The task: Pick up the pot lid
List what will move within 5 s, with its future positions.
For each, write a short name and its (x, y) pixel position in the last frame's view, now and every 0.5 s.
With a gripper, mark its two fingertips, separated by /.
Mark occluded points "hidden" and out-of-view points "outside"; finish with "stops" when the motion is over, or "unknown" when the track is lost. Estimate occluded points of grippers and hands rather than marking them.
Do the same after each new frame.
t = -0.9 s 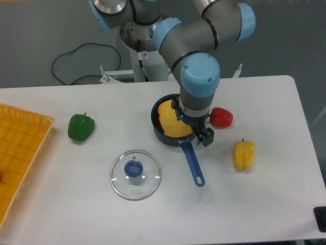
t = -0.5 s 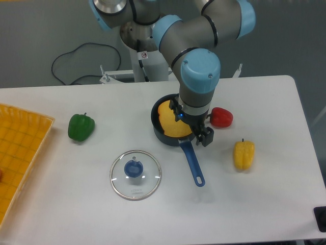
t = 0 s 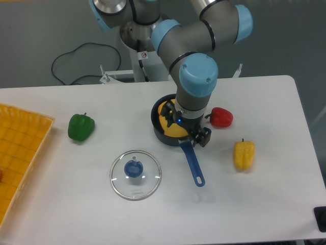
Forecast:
gripper: (195, 143)/(172, 125) (180, 157)/(153, 146) (165, 160)/(139, 147) (150, 162)/(126, 149) (150, 166)/(124, 158) (152, 172)/(126, 166) (151, 175)/(125, 169) stops

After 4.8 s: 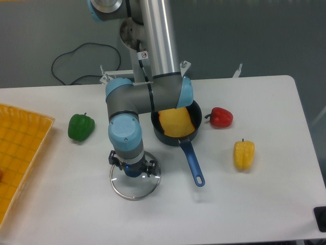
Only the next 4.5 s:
glass pot lid with blue knob: (135, 175) (135, 175) (135, 175) (137, 175) (138, 176) (139, 174) (141, 170) (143, 167) (145, 165) (147, 162)
gripper: (149, 174)/(123, 168) (148, 174)/(123, 168) (148, 174)/(123, 168) (145, 174)/(127, 169) (144, 174)/(129, 170) (144, 174)/(130, 170) (145, 171)/(132, 166) (149, 166)/(135, 160) (151, 164)/(137, 157) (151, 162)/(138, 155)

